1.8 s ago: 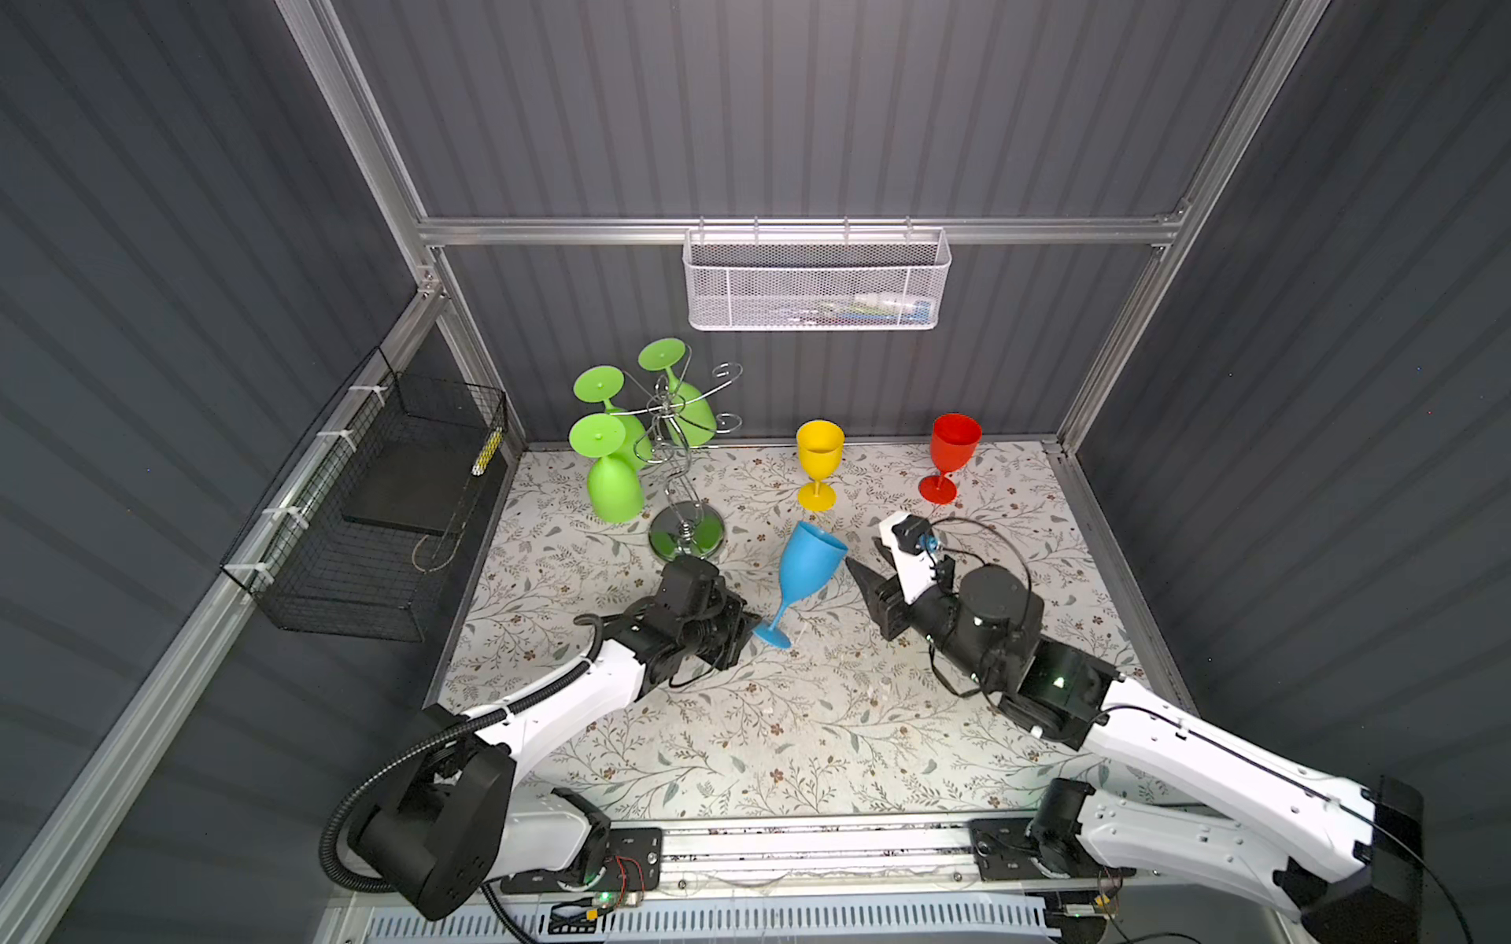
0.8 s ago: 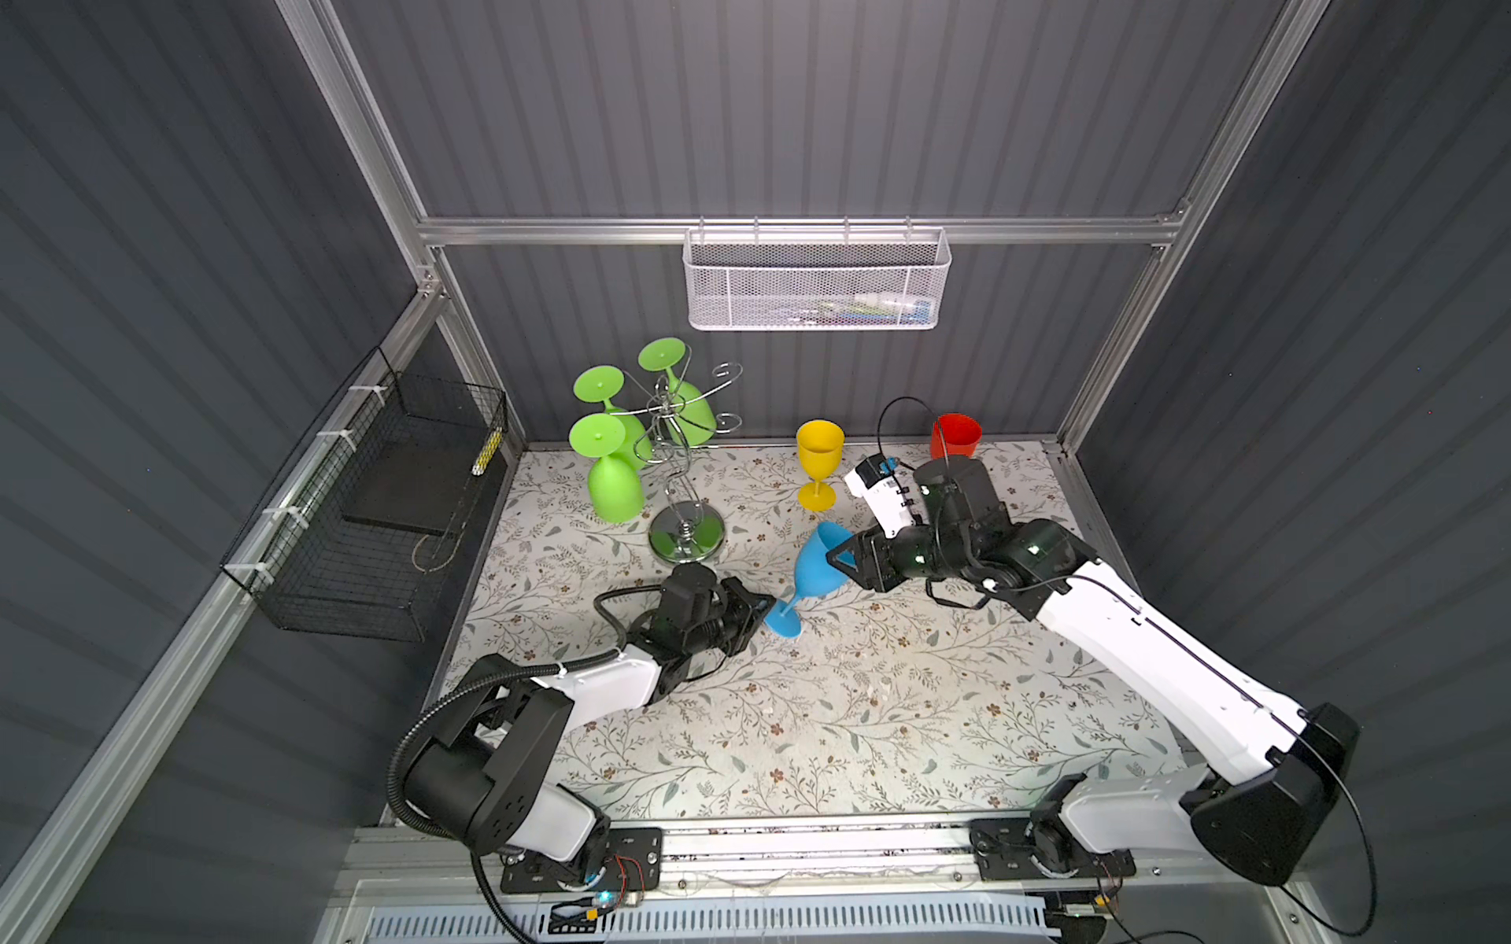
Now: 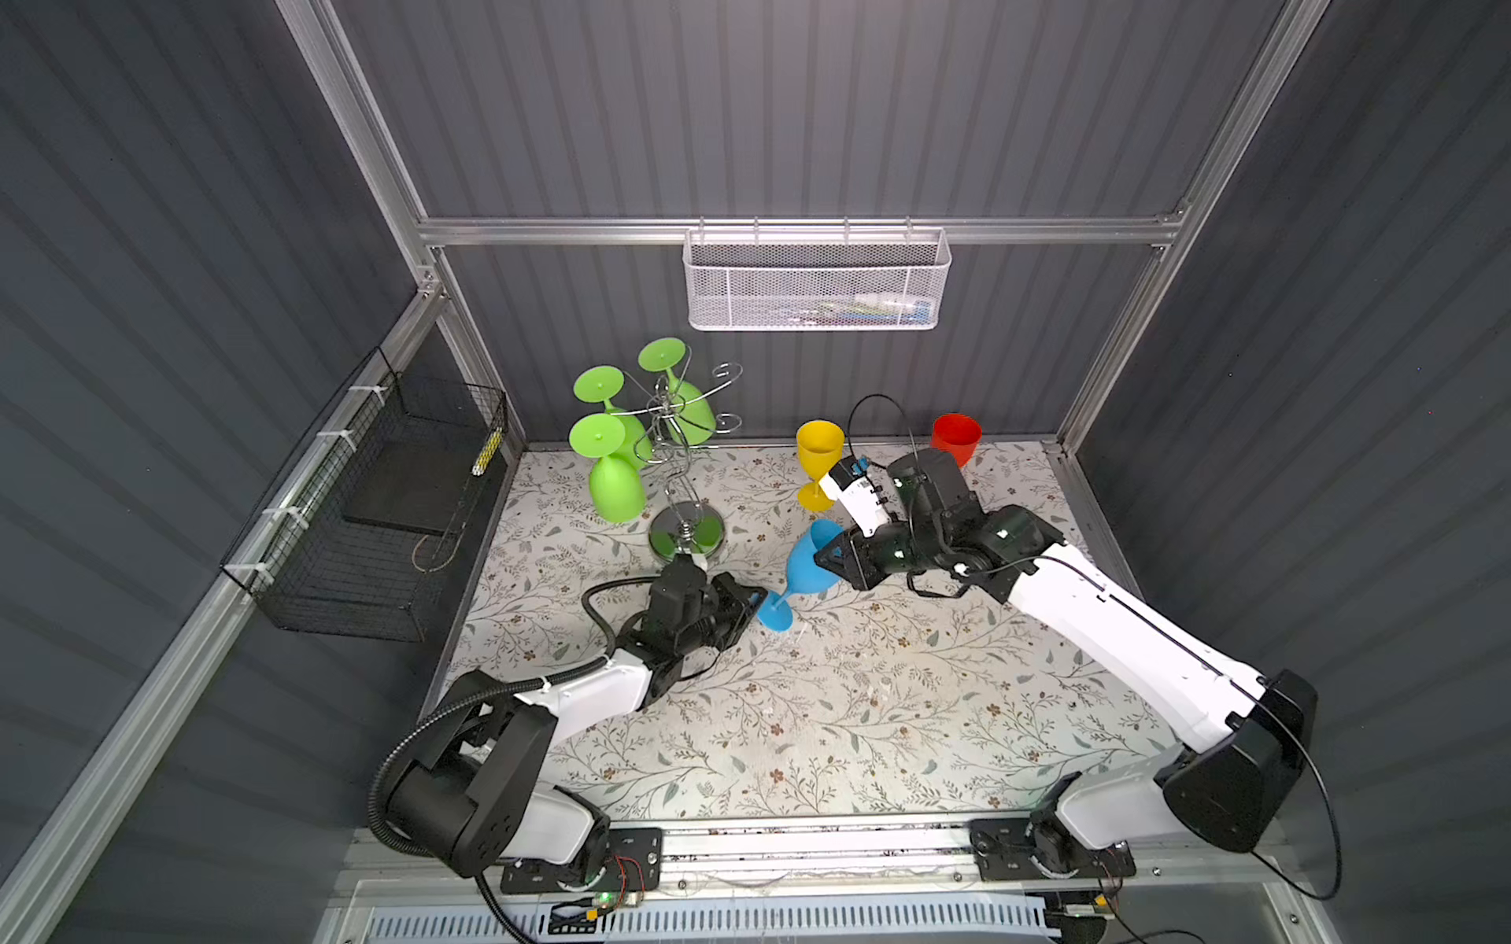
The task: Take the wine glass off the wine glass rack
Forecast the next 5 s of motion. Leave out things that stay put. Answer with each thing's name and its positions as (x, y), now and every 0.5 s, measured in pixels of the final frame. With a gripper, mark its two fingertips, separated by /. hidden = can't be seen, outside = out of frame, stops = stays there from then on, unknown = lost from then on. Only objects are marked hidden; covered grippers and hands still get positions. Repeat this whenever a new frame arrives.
blue wine glass: (807, 569) (803, 569) (804, 570) (813, 565) (856, 513) (892, 466) (895, 459) (891, 470) stops
robot's left gripper: (769, 590)/(769, 589) (762, 589)/(762, 588) (761, 585)/(761, 584) (750, 593)/(764, 571) (728, 605)/(758, 574) (711, 609)/(751, 584) (707, 607)/(749, 583) (704, 608)/(747, 584) (695, 602)/(738, 578) (666, 613)/(715, 588) (626, 574)/(679, 543)
robot's right gripper: (812, 557)/(817, 554) (803, 557)/(813, 551) (804, 560)/(811, 556) (805, 561)/(805, 560) (846, 513)/(847, 513) (875, 457)/(876, 457) (882, 458)/(883, 458) (875, 461)/(881, 459) (864, 452)/(891, 444) (873, 440)/(910, 430) (833, 470)/(865, 458)

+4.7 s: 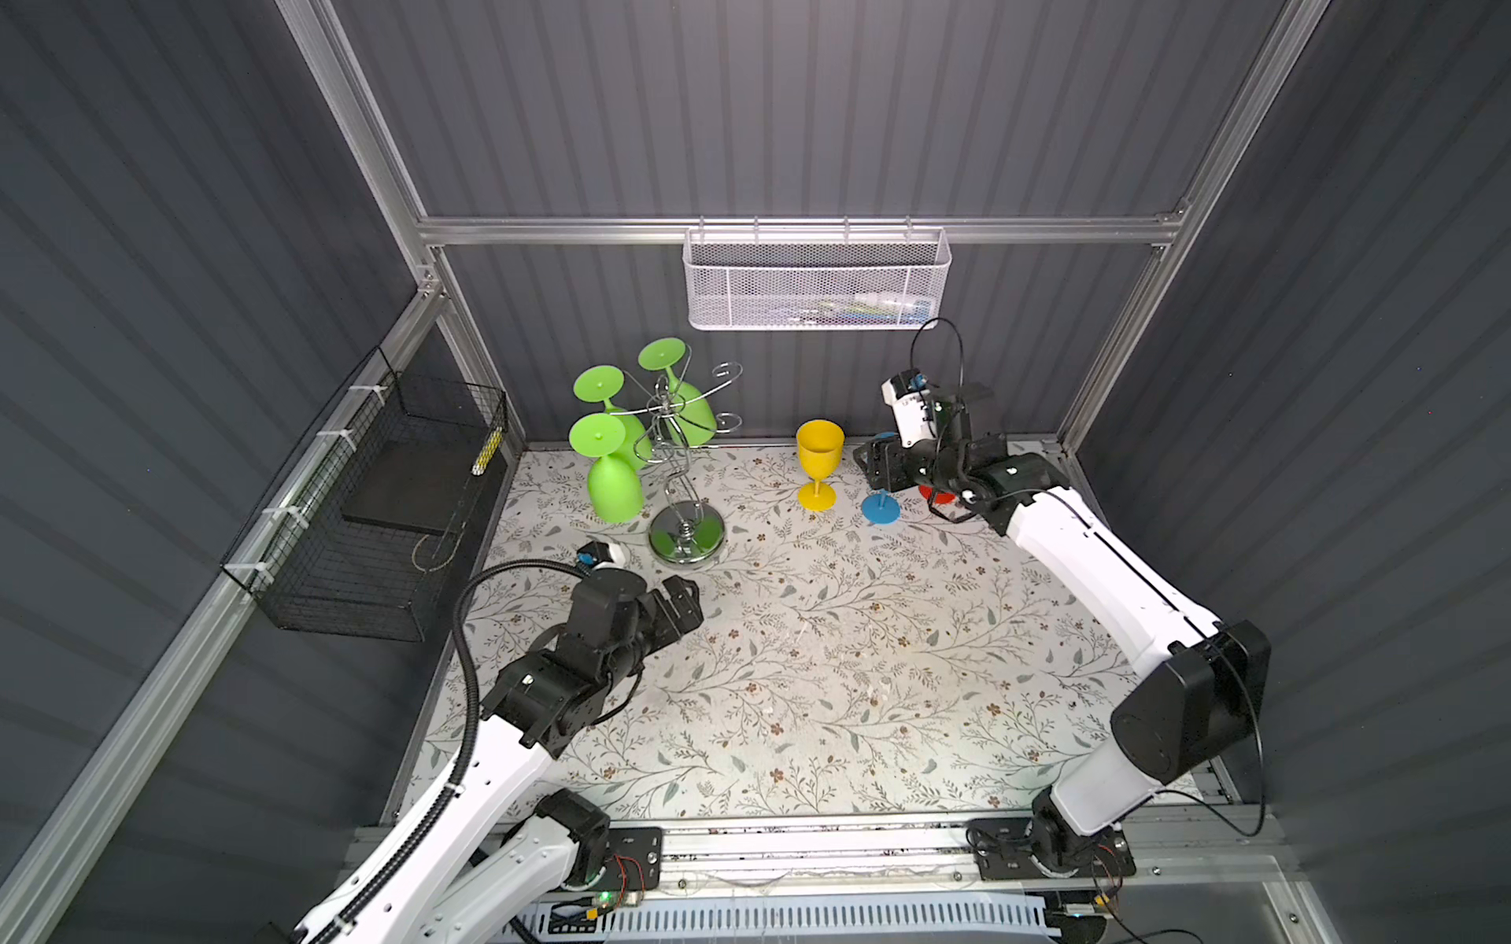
robot's left gripper: (645, 613)/(697, 586) (609, 531)/(662, 497) (578, 489)/(608, 449) (587, 468)/(597, 438) (590, 457)/(596, 432) (590, 449)/(594, 432) (589, 444)/(589, 439) (584, 438)/(584, 437) (580, 436)/(580, 435) (572, 435)/(572, 434) (571, 418)/(571, 418)
robot's right gripper: (854, 454)/(889, 443) (836, 478)/(866, 464) (834, 496)/(854, 482) (826, 497)/(841, 484) stops

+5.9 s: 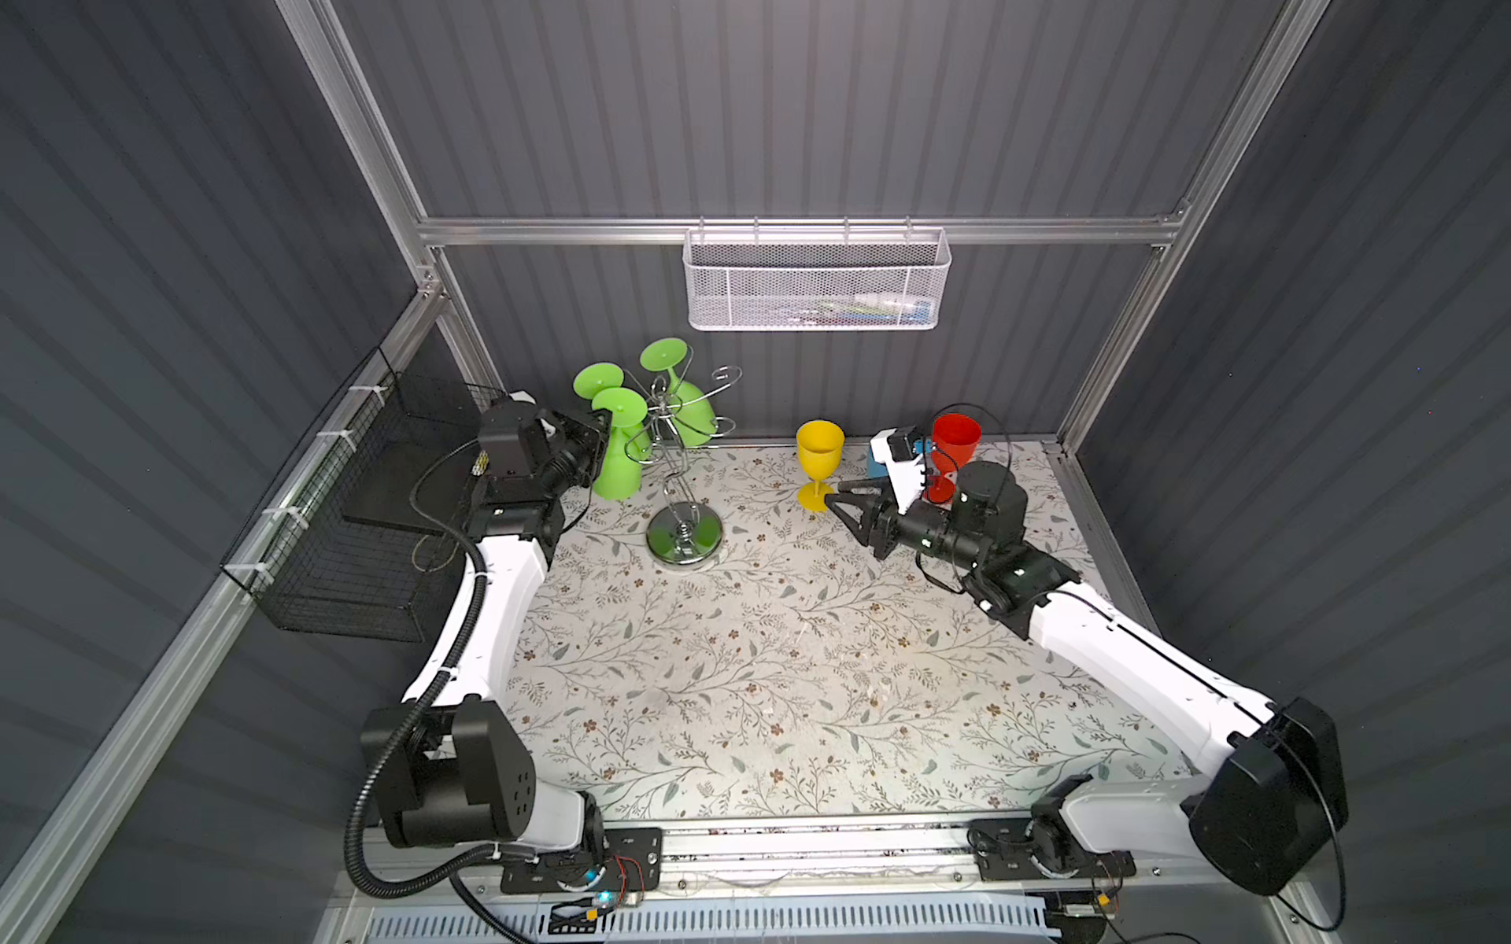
green wine glass: (619, 446) (613, 458) (607, 470) (612, 496) (640, 506) (673, 533) (712, 569) (779, 598) (807, 592) (826, 570) (843, 562)
robot's left gripper: (609, 411)/(609, 411) (599, 419)/(600, 418) (597, 438)/(597, 438) (602, 468)/(602, 467) (632, 487)/(632, 487) (679, 529)/(680, 528) (723, 573)/(723, 573) (790, 603)/(790, 603) (850, 638)/(851, 638) (869, 614)/(870, 615) (891, 616)/(892, 616)
robot's right gripper: (826, 498)/(837, 487) (826, 498)/(837, 487) (826, 498)/(837, 487) (823, 500)/(835, 489) (820, 497)/(832, 487) (841, 470)/(858, 465) (866, 480)/(886, 482) (888, 517)/(909, 524) (908, 553)/(927, 564) (906, 584)/(923, 596) (902, 587)/(918, 600)

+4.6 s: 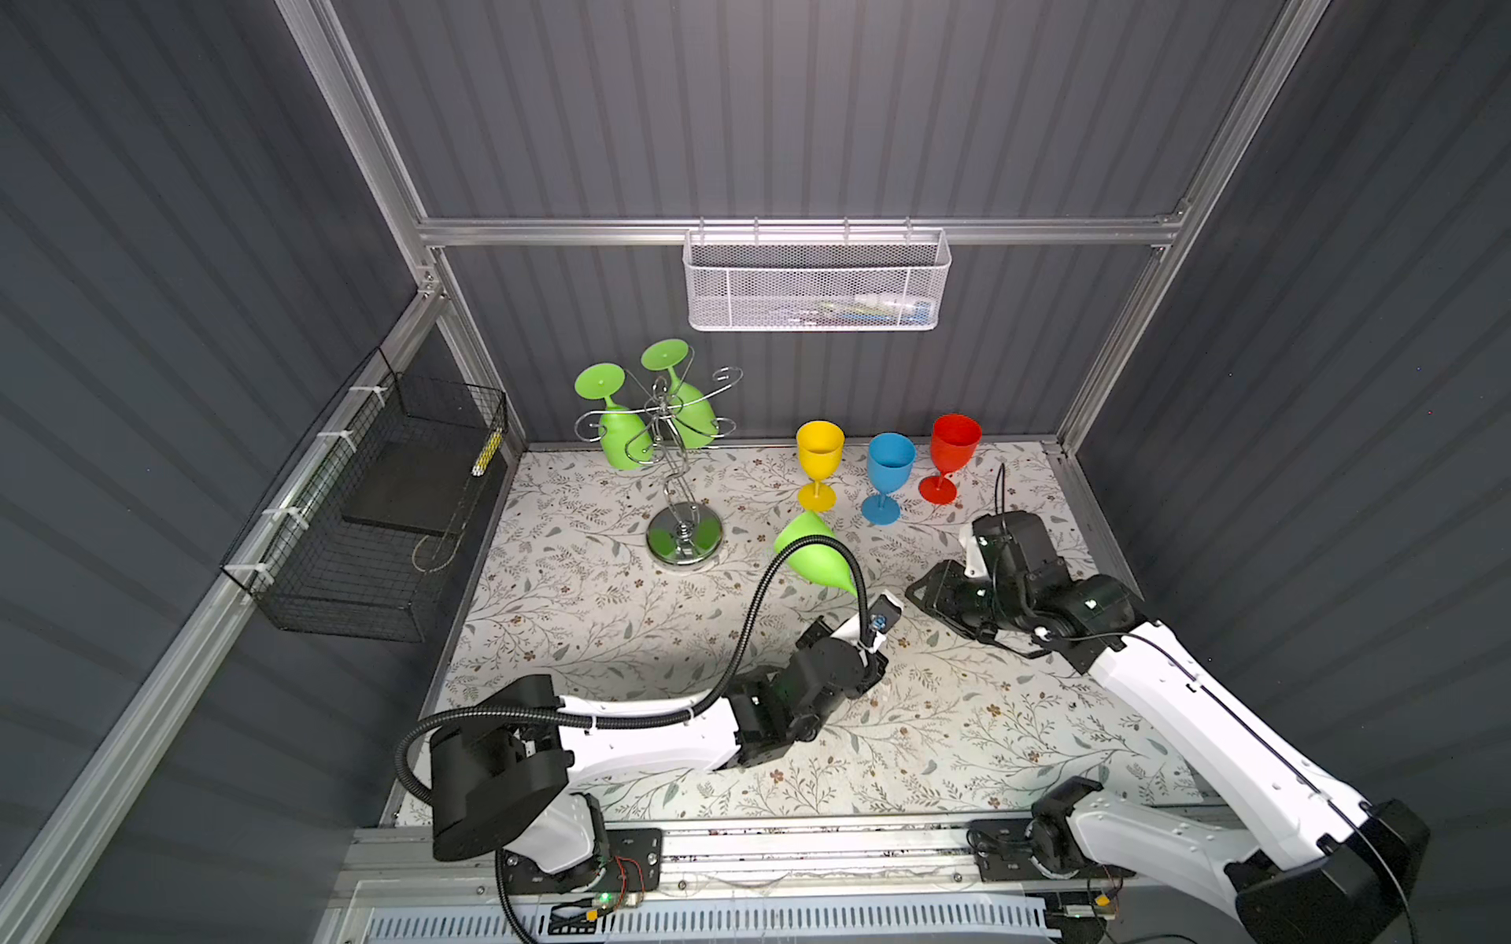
green wine glass: (829, 566) (845, 562) (859, 557) (858, 561) (865, 557) (874, 544) (893, 538) stops
robot's left gripper: (873, 613)/(874, 614) (893, 615)/(893, 616) (907, 617)/(908, 618) (913, 618)/(914, 618) (895, 602)/(920, 624) (863, 585)/(915, 623) (856, 558)/(913, 598) (829, 513)/(883, 535) (869, 502)/(914, 512) (882, 511)/(911, 515) (897, 515)/(904, 516)
robot's right gripper: (904, 588)/(921, 599) (902, 586)/(918, 600) (906, 591)/(915, 600) (915, 593)/(916, 595) (925, 588)/(926, 589) (931, 574)/(932, 575) (947, 569)/(948, 569) (951, 563)/(952, 564) stops

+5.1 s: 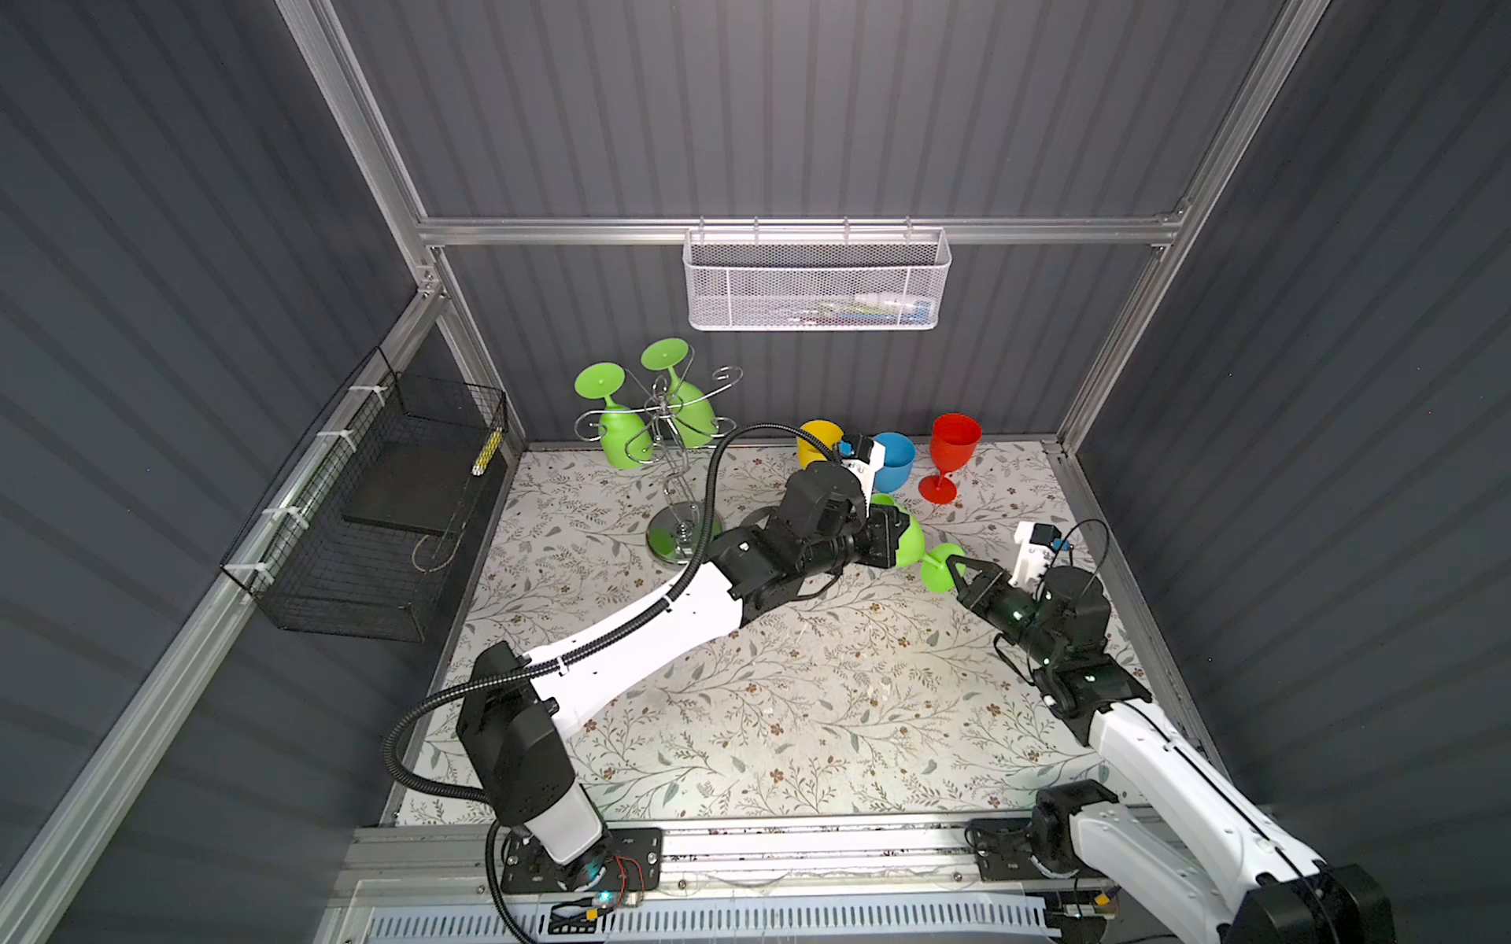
green wine glass: (902, 540) (874, 529) (855, 522) (836, 517) (818, 513) stops
robot's left gripper: (904, 516)/(905, 517) (888, 524)/(888, 524) (873, 518)/(873, 518) (867, 521)/(868, 521) (840, 499)/(840, 499) (839, 494)/(839, 494) (830, 489)/(831, 489) (826, 489)/(837, 492) (814, 477)/(850, 486) (813, 463)/(865, 476) (835, 432)/(896, 451)

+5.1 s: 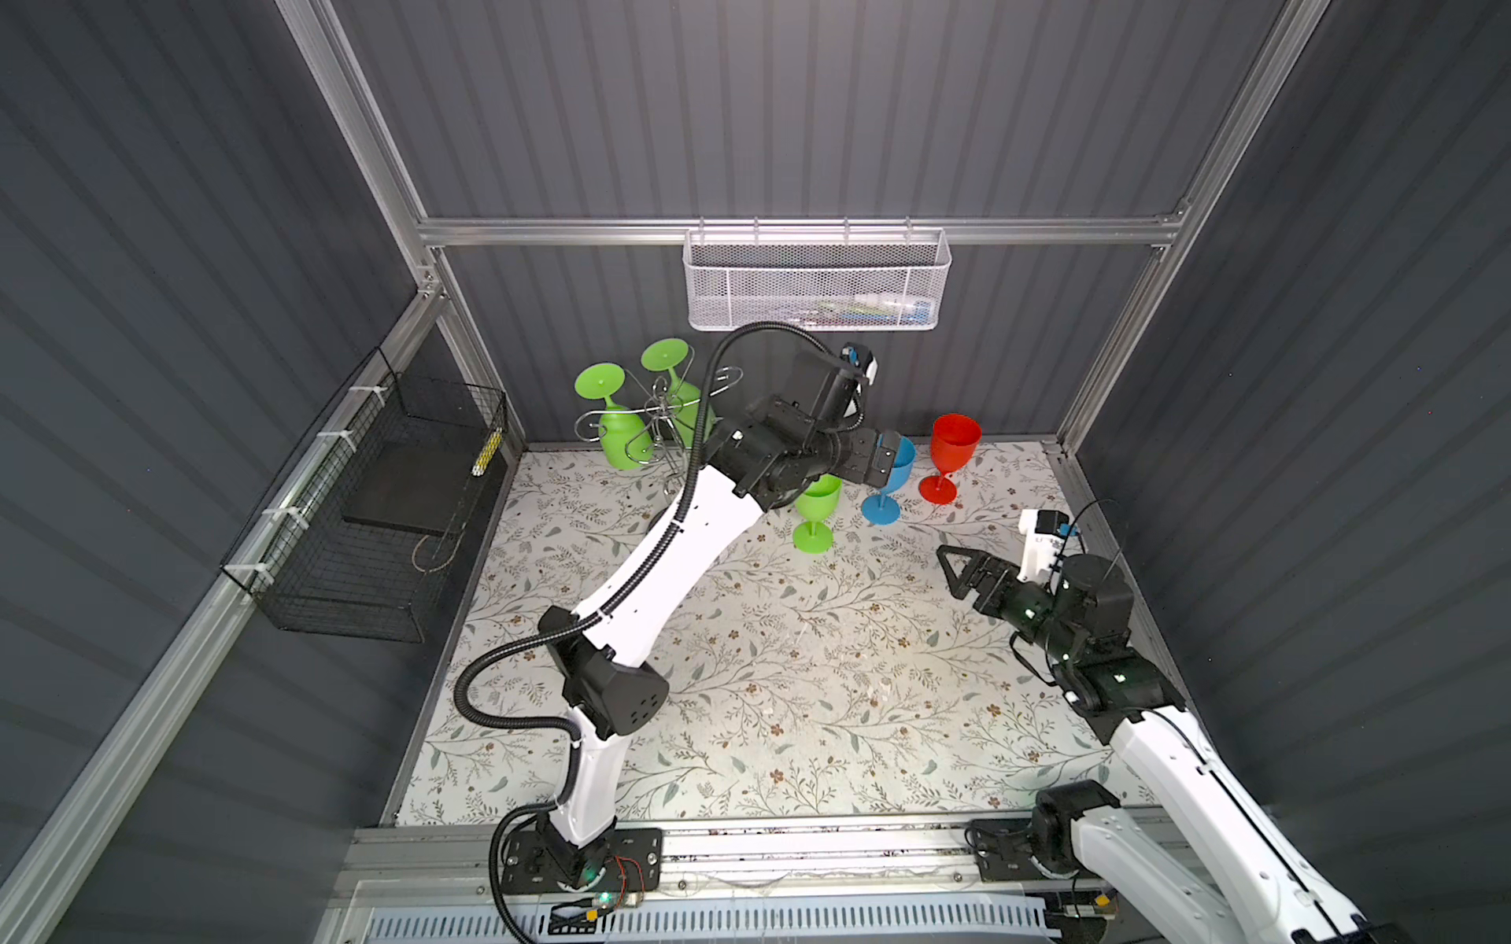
robot's left gripper: (826, 424)/(890, 444) (667, 375)/(733, 372) (600, 399)/(663, 385) (573, 430)/(639, 414) (571, 440)/(639, 424) (571, 442)/(638, 427) (563, 445)/(631, 429) (558, 448)/(626, 430) (558, 461)/(624, 441) (554, 460)/(598, 429) (582, 443)/(601, 413)
robot's right gripper: (939, 548)/(974, 559) (894, 573)/(931, 567) (814, 572)/(850, 547) (732, 469)/(771, 447) (694, 448)/(733, 423) (715, 426)/(753, 407) (733, 405)/(771, 388) (737, 393)/(774, 376) (741, 381)/(779, 363) (771, 414)/(807, 388) (781, 492)/(812, 450)

